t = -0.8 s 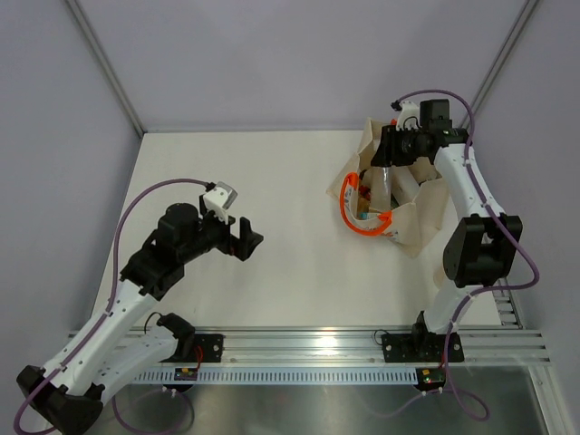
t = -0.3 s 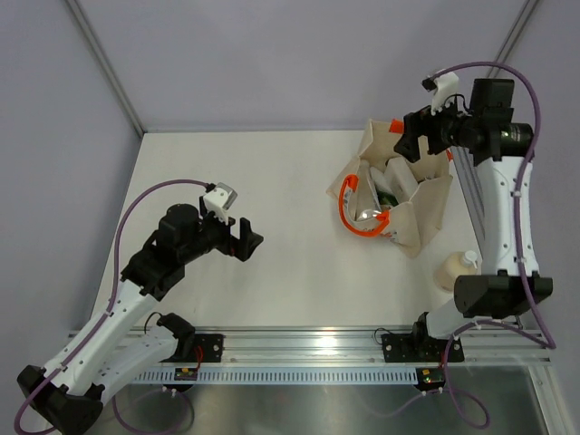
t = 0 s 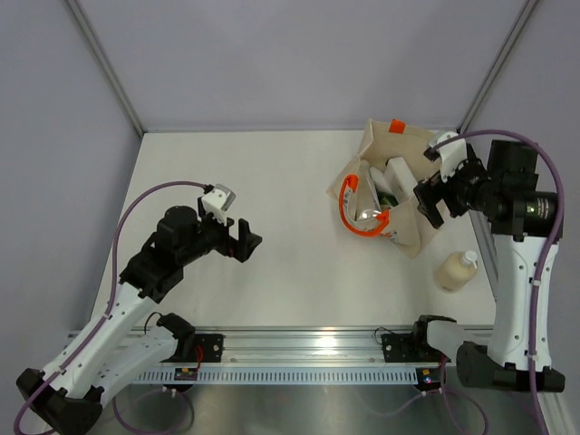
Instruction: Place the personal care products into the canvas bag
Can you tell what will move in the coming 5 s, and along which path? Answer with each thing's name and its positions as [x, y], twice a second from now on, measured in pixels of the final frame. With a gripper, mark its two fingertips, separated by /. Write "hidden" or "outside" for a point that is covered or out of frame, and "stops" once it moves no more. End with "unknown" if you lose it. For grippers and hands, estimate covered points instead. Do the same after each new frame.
beige pump bottle: [456, 271] [456, 271] [456, 271] [456, 271] [450, 270] [442, 231] [421, 189] [400, 160] [389, 160] [382, 169] [385, 183]
robot's right gripper: [419, 207]/[448, 182] [446, 266]/[477, 248] [448, 271]/[476, 253] [447, 277]/[472, 260] [444, 274]/[466, 260] [442, 252]/[467, 236] [424, 171]/[449, 151] [402, 166]/[424, 156] [389, 161]/[411, 153] [382, 159]/[409, 151] [395, 128]/[427, 116]

